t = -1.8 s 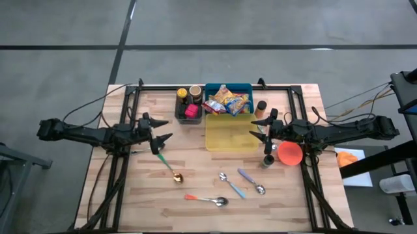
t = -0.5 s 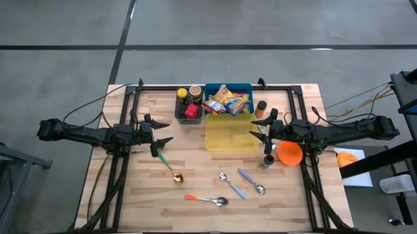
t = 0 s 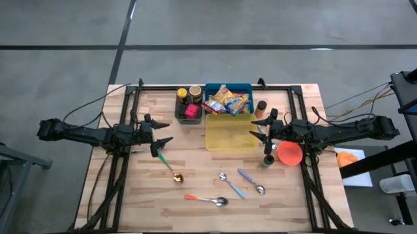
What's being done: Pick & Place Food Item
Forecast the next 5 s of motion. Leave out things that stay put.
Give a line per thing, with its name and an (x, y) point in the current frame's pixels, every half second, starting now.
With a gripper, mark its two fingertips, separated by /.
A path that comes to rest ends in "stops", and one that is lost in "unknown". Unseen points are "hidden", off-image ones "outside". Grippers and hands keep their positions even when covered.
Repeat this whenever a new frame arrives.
robot's right gripper: (249, 131)/(251, 123) (249, 131)/(251, 123) (249, 130)/(251, 123) (256, 118)/(260, 112) (266, 106)/(273, 102) (263, 108)/(269, 104) (260, 106)/(268, 102) (258, 106)/(270, 98) (255, 108)/(267, 100) stops

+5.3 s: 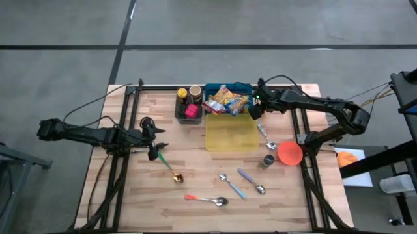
orange spice jar with black lid: (260, 109) (261, 108) (260, 109) (247, 108) (226, 103) (212, 101) (206, 101) (199, 101) stops
robot's right gripper: (259, 107)/(266, 103) (261, 106)/(268, 102) (260, 107)/(267, 103) (251, 106)/(257, 100) (225, 103)/(231, 96) (207, 102)/(212, 95) (197, 101)/(202, 93) (196, 99)/(201, 91) (201, 97)/(206, 90) (199, 97)/(204, 90) (198, 102)/(203, 95)

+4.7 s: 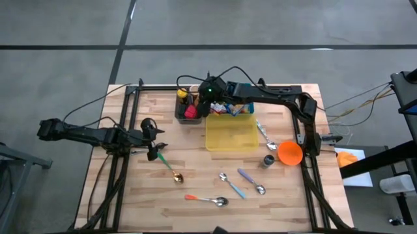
robot's right gripper: (198, 100)/(203, 92) (199, 103)/(204, 96) (198, 104)/(203, 97) (197, 105)/(203, 95) (196, 107)/(202, 97) (212, 115)/(218, 105) (240, 130)/(247, 119) (261, 148)/(270, 140) (264, 160)/(274, 152) stops

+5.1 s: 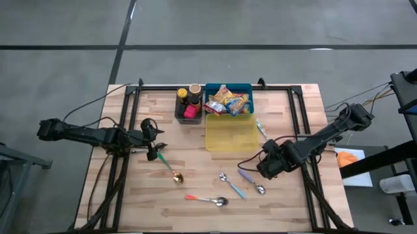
green herb jar with black lid: hidden hidden hidden hidden hidden hidden (223, 124) (204, 114) (199, 110) stops
robot's right gripper: (264, 162)/(274, 154) (264, 162)/(273, 154) (265, 161)/(271, 156) (264, 162)/(271, 156) (264, 161)/(270, 156) (248, 144)/(253, 137) (223, 125)/(228, 117) (204, 115)/(208, 108) (199, 112)/(204, 104) stops

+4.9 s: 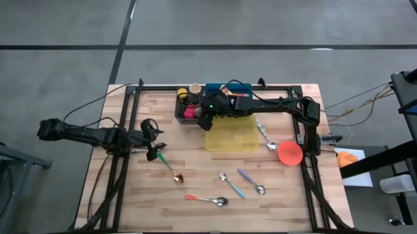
robot's right gripper: (201, 113)/(205, 106) (199, 112)/(203, 105) (199, 114)/(204, 107) (200, 114)/(204, 107) (197, 115)/(204, 104) (197, 114)/(204, 103) (203, 120)/(210, 107) (216, 129)/(224, 116) (238, 141)/(246, 129) (258, 140)/(268, 131) (265, 139)/(276, 131)

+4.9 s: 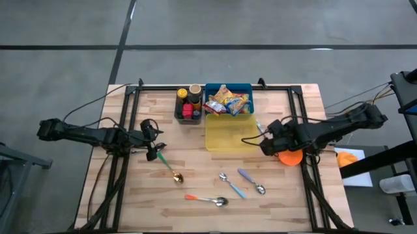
spoon with patterned white handle: (267, 135) (267, 135) (267, 135) (267, 135) (267, 135) (266, 136) (265, 136) (265, 136) (265, 134) (266, 128) (266, 125)
robot's right gripper: (265, 139)/(276, 131) (264, 139)/(275, 131) (262, 140)/(273, 133) (262, 142)/(272, 135) (261, 141)/(271, 135) (262, 140)/(266, 138) (264, 139)/(264, 139) (264, 139)/(264, 138) (265, 137)/(266, 137) (267, 131)/(268, 130) (267, 128)/(268, 127)

